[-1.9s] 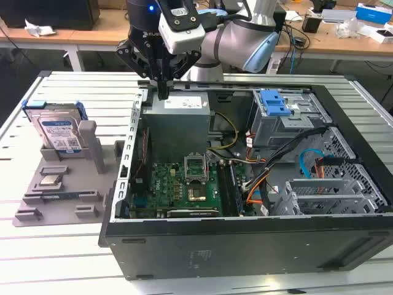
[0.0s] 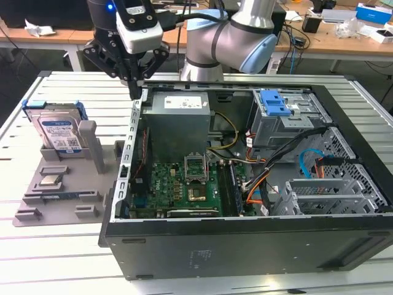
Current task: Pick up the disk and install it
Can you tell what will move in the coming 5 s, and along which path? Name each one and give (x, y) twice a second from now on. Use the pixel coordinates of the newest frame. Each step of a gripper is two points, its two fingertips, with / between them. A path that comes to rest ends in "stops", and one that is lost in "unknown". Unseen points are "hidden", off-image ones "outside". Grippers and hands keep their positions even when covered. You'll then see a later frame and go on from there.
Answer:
black two-finger gripper: (133, 99)/(138, 98) (126, 99)/(131, 98) (119, 99)/(124, 98) (112, 99)/(117, 98) (105, 100)/(110, 98) (99, 100)/(104, 98) (93, 100)/(98, 98) (87, 100)/(92, 98) (81, 100)/(86, 98) (76, 100)/(81, 98) (70, 100)/(75, 98)

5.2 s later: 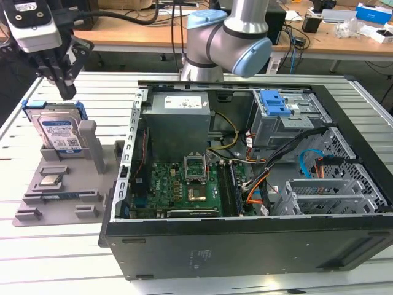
black two-finger gripper: (66, 100)/(71, 98) (55, 100)/(60, 98) (47, 100)/(52, 98) (40, 100)/(45, 98) (34, 100)/(39, 98) (29, 99)/(34, 97) (23, 98)/(28, 96) (17, 98)/(22, 96) (14, 98)/(19, 96) stops

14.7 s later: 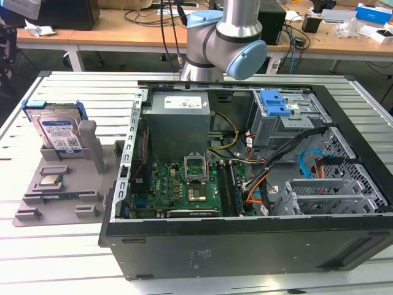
black two-finger gripper: (9, 96)/(11, 95) (8, 97)/(10, 95) (7, 97)/(9, 95) (7, 97)/(8, 95) (6, 97)/(8, 95) (5, 97)/(7, 95) (5, 98)/(7, 95) (5, 99)/(7, 95) (3, 100)/(9, 93) (1, 102)/(11, 89) (1, 104)/(15, 85)

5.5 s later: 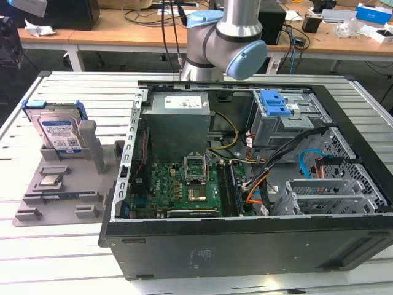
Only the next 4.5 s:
black two-finger gripper: (2, 103)/(17, 82) (6, 99)/(21, 79) (12, 94)/(26, 76) (16, 92)/(30, 74) (20, 92)/(34, 75) (25, 97)/(38, 79) (28, 100)/(40, 83) (29, 103)/(41, 86) (32, 108)/(43, 90) (35, 112)/(45, 95)

